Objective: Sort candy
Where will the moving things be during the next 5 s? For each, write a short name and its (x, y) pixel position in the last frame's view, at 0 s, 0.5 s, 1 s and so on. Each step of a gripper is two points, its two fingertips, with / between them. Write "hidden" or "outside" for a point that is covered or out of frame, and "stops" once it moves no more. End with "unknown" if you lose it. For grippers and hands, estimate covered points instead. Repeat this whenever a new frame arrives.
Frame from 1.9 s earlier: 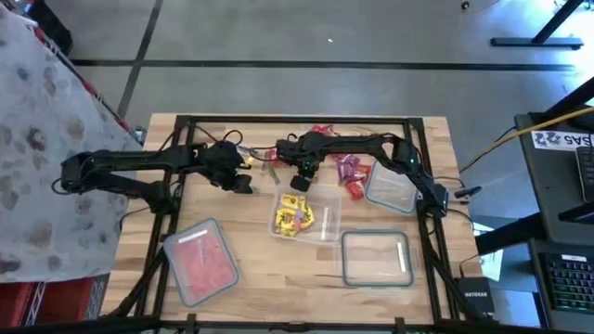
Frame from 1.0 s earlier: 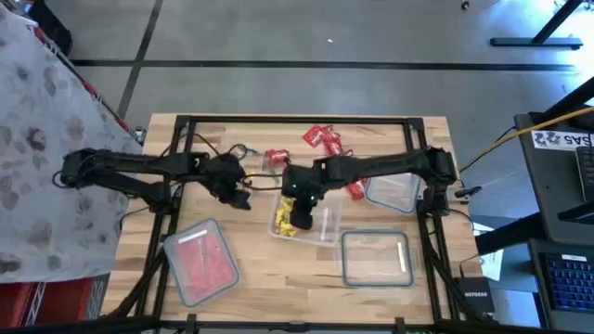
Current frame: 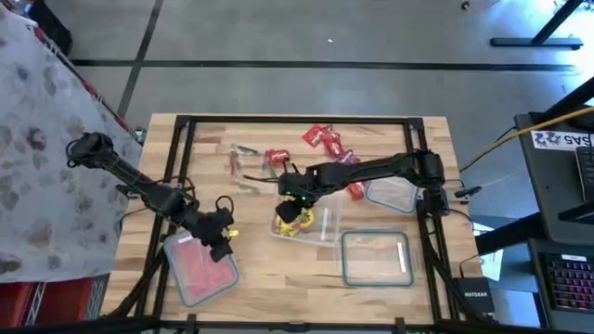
left gripper: (226, 242)/(221, 245) (236, 229)/(231, 233) (236, 228)/(231, 232) (234, 232)/(229, 236) (233, 232)/(229, 235) (231, 225)/(227, 229) (236, 203)/(232, 208) (240, 205)/(236, 209) (240, 204)/(236, 208) stops
right gripper: (288, 211)/(296, 213) (283, 212)/(291, 215) (279, 208)/(287, 211) (276, 207)/(284, 211) (283, 192)/(291, 194) (309, 175)/(316, 176) (338, 198)/(346, 198) (363, 265)/(376, 265) (378, 284)/(391, 286) stops

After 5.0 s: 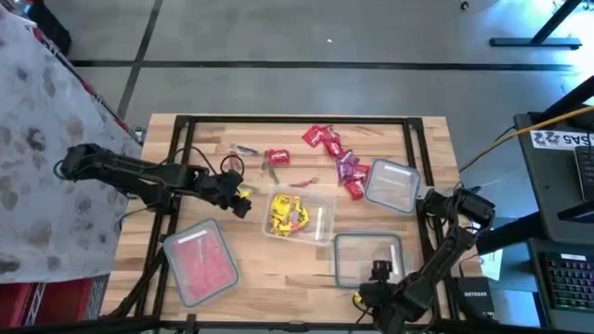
clear lid with teal rim: (368, 261) (368, 260) (368, 260) (367, 266) (367, 266) (370, 267) (364, 268) (340, 259) (309, 236) (301, 236) (300, 254)
left gripper: (242, 200)/(238, 205) (242, 200)/(238, 205) (242, 200)/(238, 205) (242, 200)/(238, 205) (243, 202)/(238, 206) (245, 207)/(241, 211) (252, 212)/(249, 215) (257, 206)/(254, 209) (259, 194)/(257, 198) (278, 193)/(276, 197) (286, 198)/(282, 203)
right gripper: (378, 286)/(388, 288) (376, 286)/(386, 287) (377, 286)/(386, 288) (376, 292)/(385, 294) (374, 293)/(382, 295) (376, 292)/(381, 293) (372, 285)/(377, 286) (346, 265)/(351, 266) (308, 234)/(311, 235) (299, 236)/(302, 237) (298, 253)/(302, 254)

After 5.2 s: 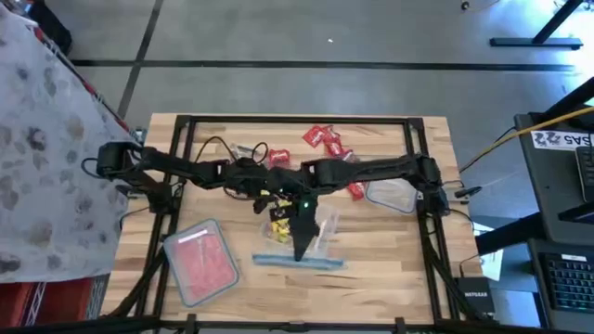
clear container with yellow candies: (300, 227) (301, 230) (308, 217) (309, 222) (310, 220) (312, 211) (314, 203) stops
clear lid with teal rim: (298, 262) (289, 251) (303, 244) (301, 261) (312, 271) stops
left gripper: (286, 199)/(282, 204) (283, 204)/(279, 209) (277, 189)/(274, 195) (269, 185)/(270, 193) (255, 189)/(256, 197) (251, 195)/(252, 203) (249, 195)/(251, 204) (246, 168)/(249, 177) (240, 162)/(241, 168) stops
right gripper: (296, 260)/(300, 261) (287, 249)/(291, 250) (301, 239)/(304, 240) (304, 258)/(309, 258) (310, 279)/(317, 281) (305, 284)/(316, 286) (299, 268)/(313, 270) (297, 180)/(308, 183) (278, 155)/(290, 158) (271, 158)/(284, 161) (270, 161)/(283, 164)

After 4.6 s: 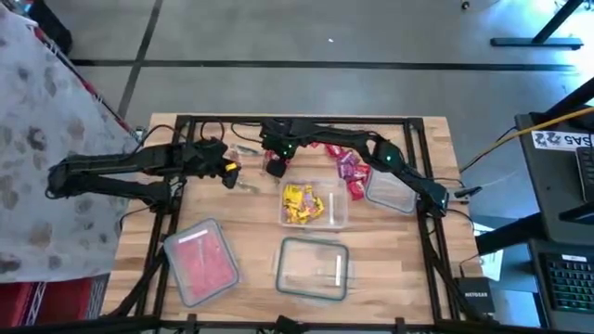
red candy packet: (278, 157) (277, 160) (277, 164) (277, 167) hidden hidden hidden hidden (256, 176) stops
green candy stick: (272, 173) hidden hidden hidden hidden hidden hidden hidden (251, 189) stops
right gripper: (270, 160)/(284, 162) (270, 162)/(283, 165) (269, 164)/(282, 167) (269, 166)/(281, 170) (266, 169)/(278, 172) (264, 172)/(274, 175) (261, 175)/(270, 177) (258, 176)/(266, 179) stops

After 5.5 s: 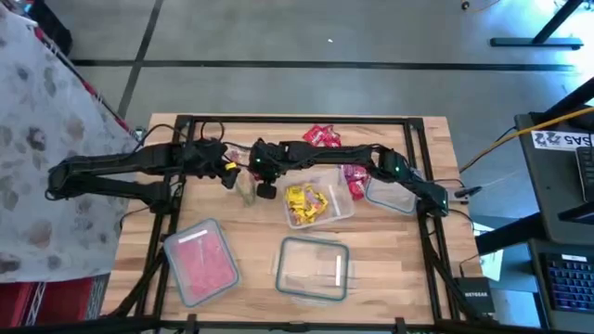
red candy packet: (260, 174) hidden hidden (333, 191) (333, 196) (333, 198) stops
red candy packet: (332, 141) hidden hidden (332, 143) (332, 143) (332, 143) (332, 144) (330, 145) hidden (322, 180) (324, 192)
right gripper: (258, 175)/(265, 178) (285, 179)/(292, 181) (315, 184)/(321, 186) (332, 193)/(339, 196) (329, 190)/(340, 193) (329, 164)/(341, 168) (327, 148)/(339, 153) (324, 151)/(334, 155) (325, 162)/(331, 165) (323, 184)/(330, 186) (322, 193)/(332, 197)

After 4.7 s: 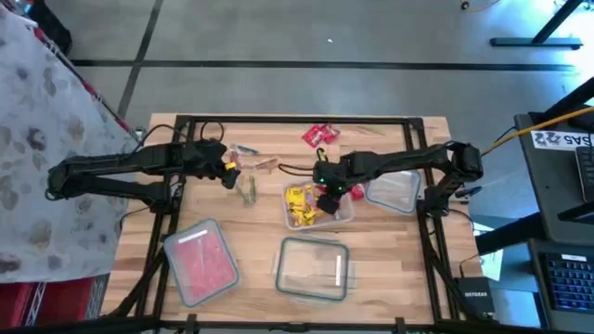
right gripper: (324, 194)/(330, 197) (321, 192)/(333, 197) (336, 150)/(348, 155) (335, 160)/(348, 164) (339, 163)/(349, 167) (335, 158)/(344, 161) (341, 160)/(350, 163) (339, 159)/(348, 163) (338, 157)/(347, 161) (339, 157)/(349, 161) (342, 161)/(351, 164)

